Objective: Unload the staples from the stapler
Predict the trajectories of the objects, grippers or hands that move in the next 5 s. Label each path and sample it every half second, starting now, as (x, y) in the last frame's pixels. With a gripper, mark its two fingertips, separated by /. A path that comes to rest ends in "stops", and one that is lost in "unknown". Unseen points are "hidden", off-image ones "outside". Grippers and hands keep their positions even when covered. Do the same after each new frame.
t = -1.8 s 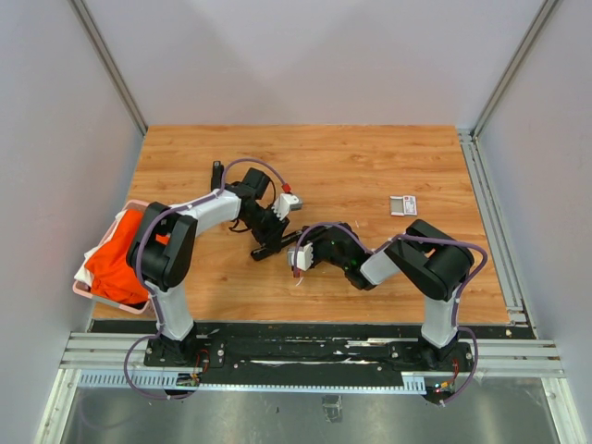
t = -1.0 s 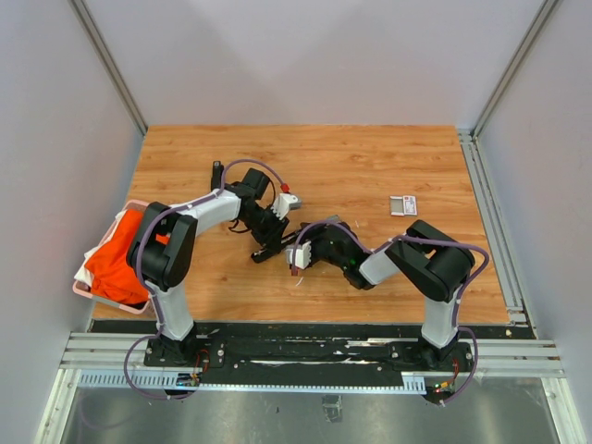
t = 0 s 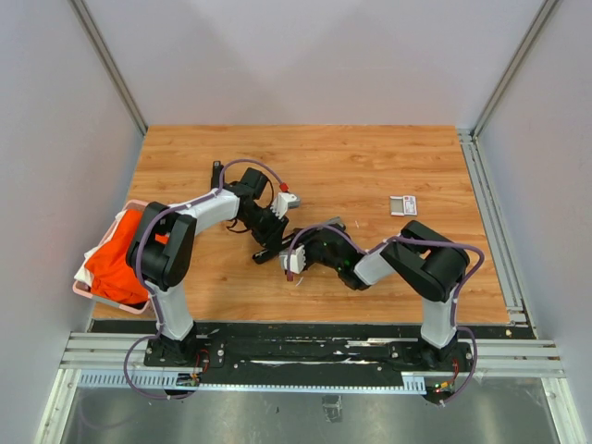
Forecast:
black stapler: (298, 241) (299, 241) (299, 241) (301, 241) (304, 242) (305, 243) (306, 243) (306, 248) (305, 253) (306, 251) (311, 235)
robot's left gripper: (279, 248)/(282, 251) (279, 249)/(282, 252) (280, 249)/(283, 252) (278, 247)/(282, 251) (267, 218)/(280, 233) (239, 207)/(256, 223) (228, 209)/(247, 225) stops
robot's right gripper: (293, 240)/(293, 230) (294, 239)/(293, 227) (296, 238)/(294, 229) (296, 237)/(294, 228) (303, 242)/(301, 233) (299, 242)/(297, 232) (302, 252)/(300, 243) (305, 256)/(304, 248) (305, 267)/(304, 261) (304, 265)/(303, 260) (310, 245)/(309, 237)

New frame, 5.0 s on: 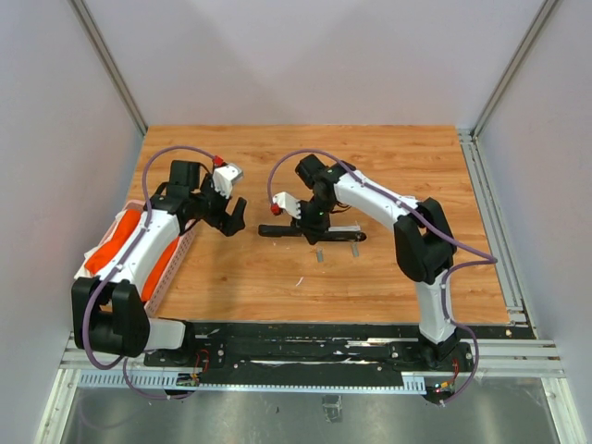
black stapler: (312, 233) (325, 216) (321, 206) (316, 196) (316, 196) (315, 197) (313, 199) (310, 197) (308, 191) stops
robot's left gripper: (224, 208)/(245, 225) (222, 196)/(244, 214) (260, 169)/(274, 188) (275, 182)/(283, 201) (282, 193)/(286, 201) (283, 197)/(286, 203) (282, 201)/(285, 206) (282, 200)/(285, 204) (280, 195)/(283, 200) stops
robot's right gripper: (311, 243)/(310, 235) (321, 221)/(320, 211) (316, 195)/(317, 186) (317, 193)/(318, 184) (314, 193)/(316, 184) (314, 195)/(316, 186) (313, 198)/(314, 189) (309, 203)/(312, 189) (309, 197)/(315, 178) (324, 189)/(337, 171) (354, 161)/(374, 153)

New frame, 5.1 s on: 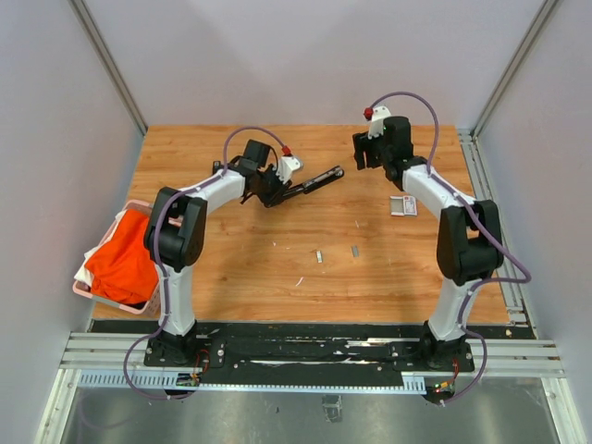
black stapler: (304, 188) (304, 188) (304, 187) (303, 184) (303, 183) (303, 182) (300, 173) (300, 169) stops
robot's left gripper: (277, 196)/(281, 202) (275, 195)/(280, 202) (266, 188)/(279, 203) (274, 176)/(289, 194) (299, 168)/(308, 183) (289, 169)/(296, 187) (286, 160)/(293, 177) (286, 155)/(294, 174) (240, 145)/(259, 168) (177, 146)/(194, 170) (196, 152)/(204, 179)
robot's right gripper: (355, 157)/(374, 150) (342, 169)/(363, 163) (336, 166)/(357, 158) (350, 175)/(372, 165) (399, 175)/(428, 168) (401, 180)/(429, 173) (399, 183)/(426, 177) (398, 183)/(426, 177) (396, 185)/(423, 179) stops

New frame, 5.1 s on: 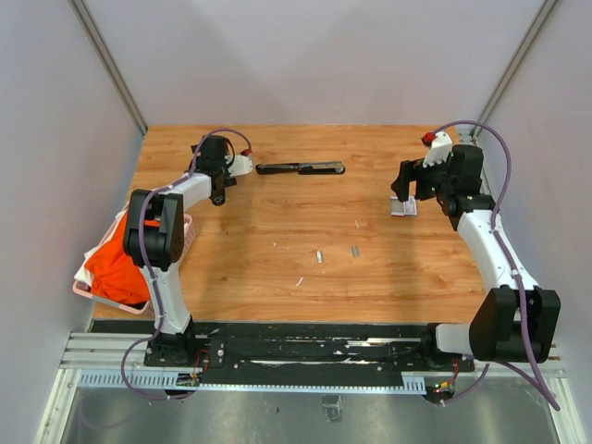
black stapler: (217, 183) (221, 183) (225, 183) (229, 185) (233, 187) (239, 190) (257, 197) (257, 197) (259, 199) (277, 206) (308, 213)
robot's left gripper: (199, 150)/(207, 177) (204, 153)/(213, 179) (218, 160)/(230, 187) (229, 171)/(234, 191) (233, 175)/(235, 188) (247, 181)/(248, 190) (267, 185)/(270, 200) (265, 181)/(266, 204) (269, 190)/(268, 199) (288, 195)/(289, 204) (321, 203)/(324, 211)
robot's right gripper: (393, 185)/(419, 178) (393, 185)/(419, 178) (392, 185)/(419, 178) (392, 185)/(419, 179) (392, 186)/(418, 180) (392, 187)/(418, 180) (392, 187)/(418, 180) (392, 187)/(417, 180) (391, 188)/(415, 181) (382, 189)/(403, 184) (370, 190)/(384, 192)

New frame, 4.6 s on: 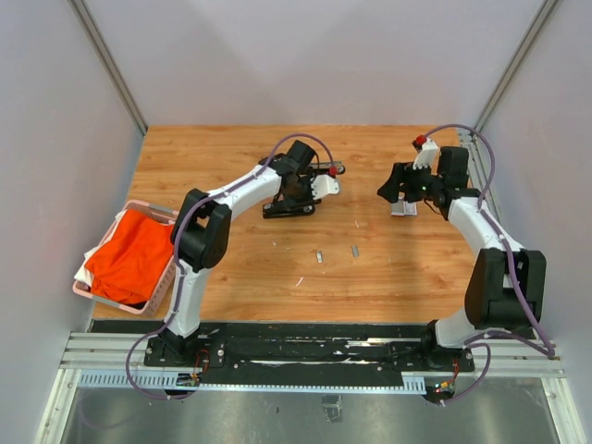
black stapler: (289, 210) (316, 214) (320, 215) (323, 216) (321, 219) (320, 221) stops
robot's left gripper: (299, 200)/(300, 209) (324, 201)/(328, 210) (330, 201)/(334, 210) (331, 203)/(335, 212) stops
robot's right gripper: (379, 191)/(398, 188) (367, 190)/(380, 193) (345, 201)/(356, 206) (344, 205)/(352, 208) (342, 210)/(346, 212) (343, 211)/(343, 212) (344, 214)/(345, 214) (349, 213)/(352, 214) (348, 211)/(353, 215) stops

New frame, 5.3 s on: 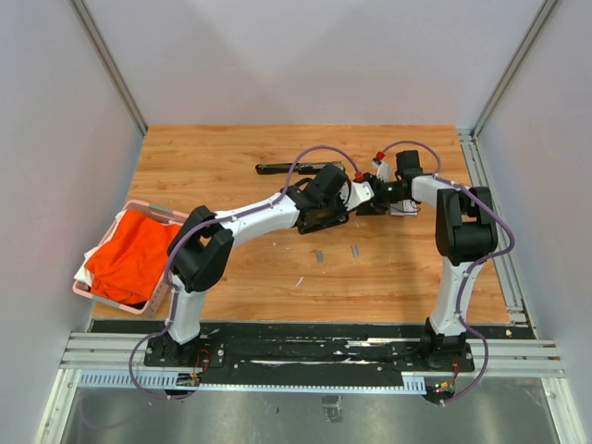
black stapler: (324, 222) (325, 223) (325, 223) (325, 224) (325, 223) (325, 223) (325, 223) (325, 223) (324, 223) (320, 220) (310, 222)
robot's left gripper: (330, 207)/(334, 215) (332, 209)/(336, 218) (332, 209)/(336, 218) (331, 209)/(335, 217) (332, 208)/(336, 217) (332, 208)/(336, 216) (332, 208)/(336, 217) (331, 208)/(336, 216) (323, 203)/(329, 211) (303, 207)/(309, 214) (276, 218)/(281, 226)
robot's right gripper: (346, 210)/(356, 213) (346, 211)/(355, 214) (343, 212)/(352, 215) (342, 212)/(349, 215) stops

